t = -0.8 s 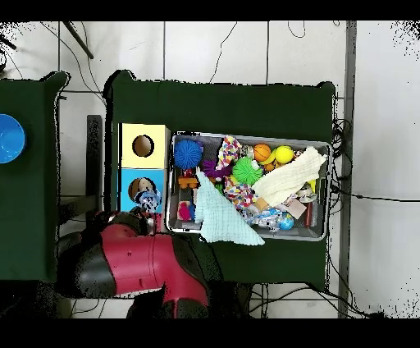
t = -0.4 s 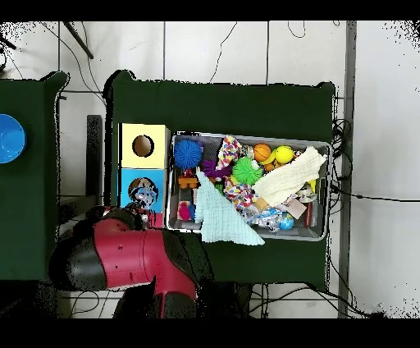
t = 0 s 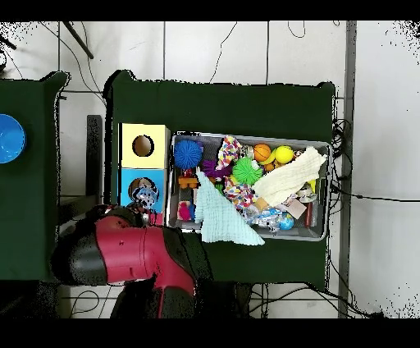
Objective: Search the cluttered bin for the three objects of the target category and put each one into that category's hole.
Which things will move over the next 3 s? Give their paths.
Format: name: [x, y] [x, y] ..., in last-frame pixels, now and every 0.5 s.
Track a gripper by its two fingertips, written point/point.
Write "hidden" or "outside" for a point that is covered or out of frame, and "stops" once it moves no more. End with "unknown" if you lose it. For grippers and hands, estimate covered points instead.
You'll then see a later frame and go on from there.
gripper: [144, 203]/[144, 203] [147, 199]/[147, 199] [146, 201]/[146, 201] [140, 200]/[140, 200] [141, 195]/[141, 195] [142, 194]/[142, 194] [137, 197]/[137, 197]

